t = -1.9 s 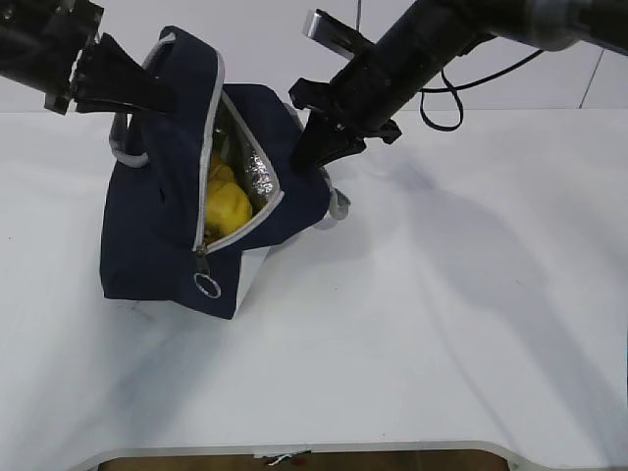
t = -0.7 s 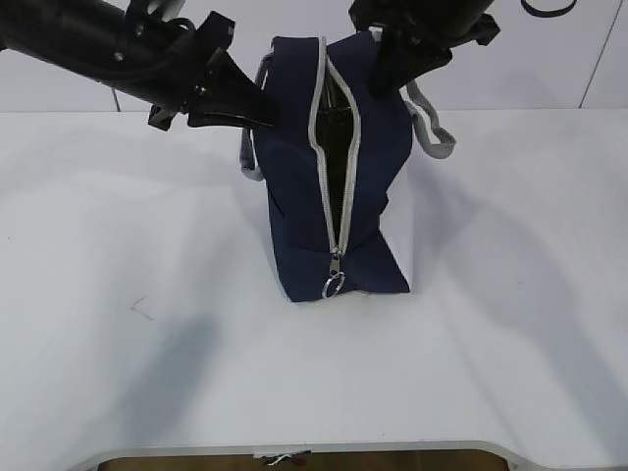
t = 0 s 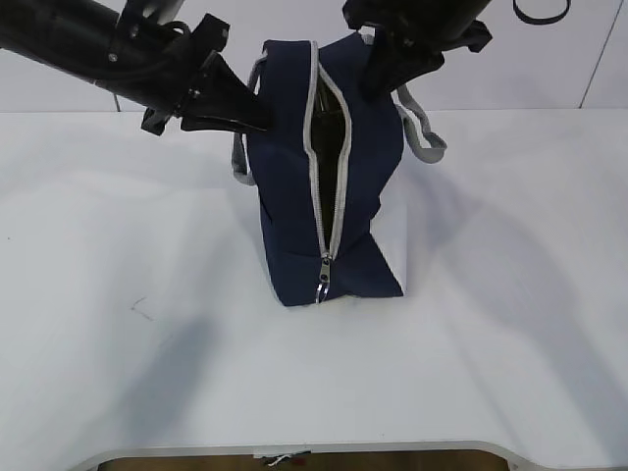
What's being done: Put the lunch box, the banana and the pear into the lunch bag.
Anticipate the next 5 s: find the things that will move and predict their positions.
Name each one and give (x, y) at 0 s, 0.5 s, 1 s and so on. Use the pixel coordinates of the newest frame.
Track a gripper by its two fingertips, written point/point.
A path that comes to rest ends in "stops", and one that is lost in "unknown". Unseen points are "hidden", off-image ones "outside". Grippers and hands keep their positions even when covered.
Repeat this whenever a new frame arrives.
navy lunch bag: (328, 170) (335, 174) (352, 175) stops
robot's left gripper: (270, 121)/(271, 119) (268, 131)/(291, 108) (231, 124)/(252, 95) (120, 136)/(150, 127) (68, 101)/(100, 95) stops
robot's right gripper: (367, 93)/(368, 93) (354, 94)/(378, 98) (360, 33)/(403, 42) outside (561, 113)/(601, 92) (488, 147)/(531, 131) (408, 268)/(446, 249) (403, 266)/(440, 251) (361, 301)/(393, 283) (346, 323)/(376, 305) (327, 309)/(357, 292)

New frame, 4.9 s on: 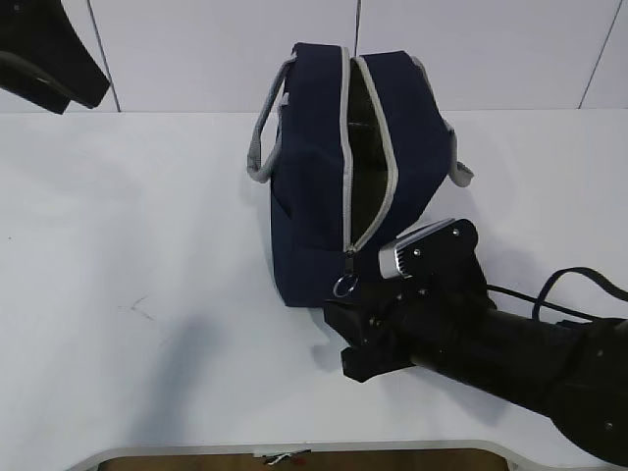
robot's right gripper: (330, 312)/(359, 294) (322, 306)/(352, 291) (329, 300)/(359, 288) (327, 287)/(352, 276) (326, 285)/(351, 275) (330, 285)/(349, 278) (331, 287)/(349, 281) (333, 290)/(349, 284) (335, 289)/(348, 285) (338, 285)/(346, 282) (339, 290)/(347, 287)

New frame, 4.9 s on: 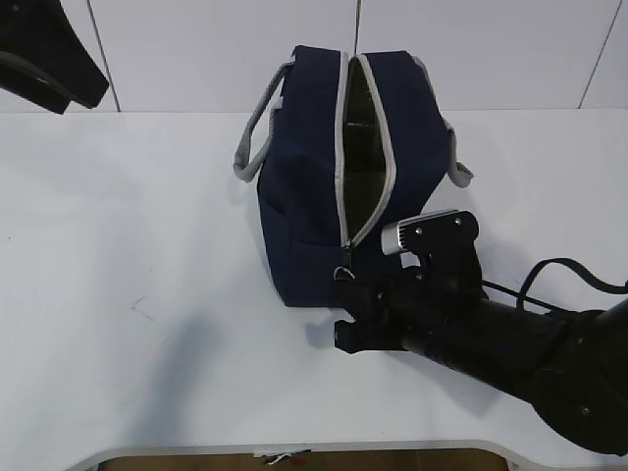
robot's left gripper: (69, 101)/(98, 95) (69, 101)/(98, 95) (58, 109)/(88, 106) (62, 160)/(91, 159) (118, 223)/(142, 233) (186, 222)/(207, 232) (258, 202)/(287, 224) (294, 190)/(325, 211) (316, 198)/(316, 198) (309, 178)/(313, 180) (287, 148)/(319, 158)
robot's right gripper: (339, 290)/(347, 287) (343, 290)/(344, 290) (360, 279)/(361, 278) (362, 249)/(363, 248) (365, 172)/(367, 172) (379, 97)/(380, 97) (380, 87)/(381, 87) (376, 89)/(377, 89) (375, 89)/(377, 89) (374, 52)/(375, 52) (374, 53)/(375, 53)

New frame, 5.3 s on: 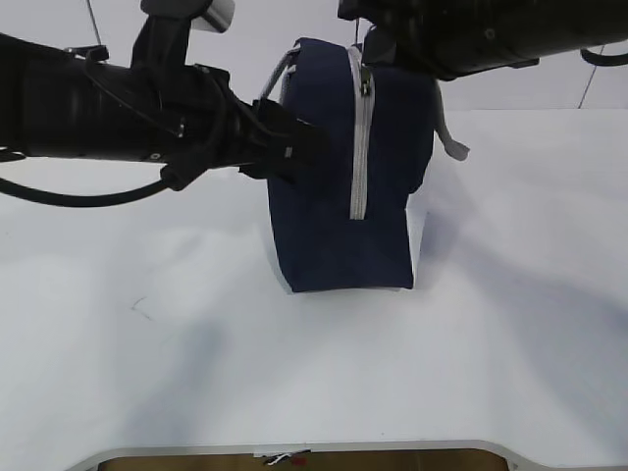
navy lunch bag: (349, 165) (351, 163) (343, 167) (335, 172) (323, 173) (307, 173) (304, 174) (302, 177) (303, 180) (303, 182) (302, 187)
robot's left gripper: (287, 128)/(321, 139) (303, 112)/(311, 114) (309, 127)/(309, 127) (304, 134)/(304, 134) (280, 117)/(280, 117) (248, 111)/(248, 111) (252, 128)/(253, 129) (250, 139)/(250, 139) stops
robot's right gripper: (372, 52)/(373, 53) (370, 46)/(372, 46) (371, 43)/(372, 43) (367, 14)/(368, 14) (361, 12)/(363, 12) (345, 27)/(346, 28) (346, 15)/(347, 15) (344, 1)/(346, 1) (363, 11)/(365, 11) (372, 11)/(373, 11) (357, 37)/(358, 37)

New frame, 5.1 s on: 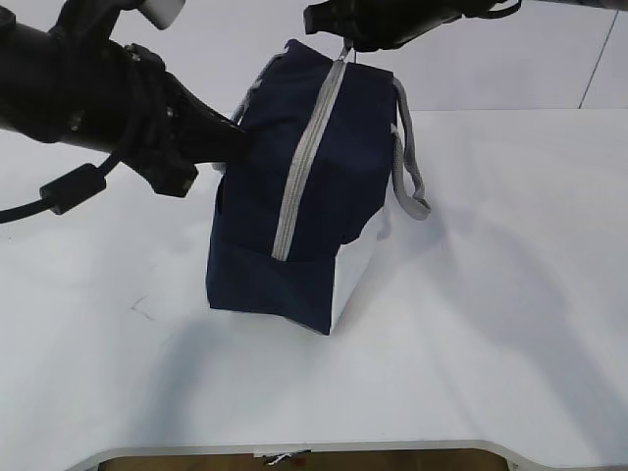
navy lunch bag: (301, 187) (298, 191) (294, 194) (291, 194) (291, 194) (291, 194) (290, 194) (289, 193) (280, 184) (278, 189) (263, 195)
robot's left gripper: (247, 142)/(247, 143) (236, 129)/(257, 145) (200, 91)/(228, 90) (122, 72)/(148, 66) (152, 49)/(179, 39) (207, 70)/(232, 56) (243, 107)/(266, 92) (263, 109)/(265, 108) (254, 92)/(254, 92) (250, 101)/(250, 101) (231, 101)/(231, 101)
robot's right gripper: (357, 37)/(358, 37) (354, 46)/(355, 46) (354, 49)/(355, 49) (354, 49)/(355, 49) (354, 49)/(355, 49) (354, 49)/(355, 49) (353, 47)/(355, 47) (354, 47)/(355, 47) (351, 24)/(352, 24) (368, 46)/(369, 46) (364, 69)/(365, 69)

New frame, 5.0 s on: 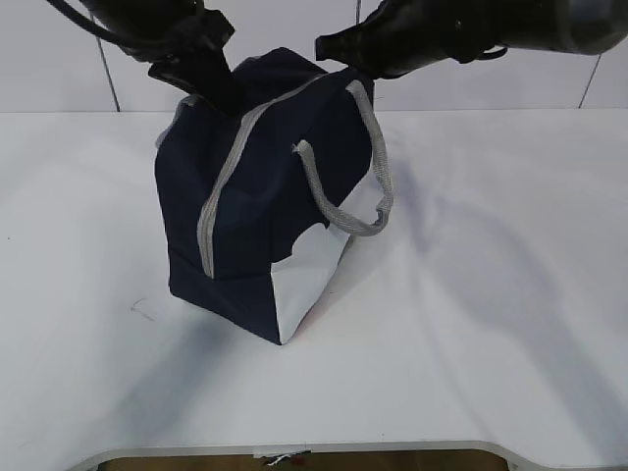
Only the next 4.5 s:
navy lunch bag: (264, 194) (251, 200) (244, 205) (242, 207) (241, 208) (236, 210) (232, 213) stops
robot's left gripper: (232, 103)/(232, 103) (225, 97)/(225, 97) (218, 102)/(218, 102) (217, 102)/(217, 102) (216, 103)/(216, 103) (210, 106)/(210, 106) (210, 127)/(210, 127) (211, 130)/(211, 130) (208, 130)/(209, 130) (178, 116)/(209, 122)
robot's right gripper: (364, 65)/(365, 65) (360, 101)/(361, 101) (364, 131)/(365, 131) (362, 139)/(363, 139) (360, 139)/(365, 140) (350, 129)/(381, 133) (367, 96)/(401, 91) (386, 61)/(423, 54) (406, 46)/(446, 41) (488, 54)/(534, 42)

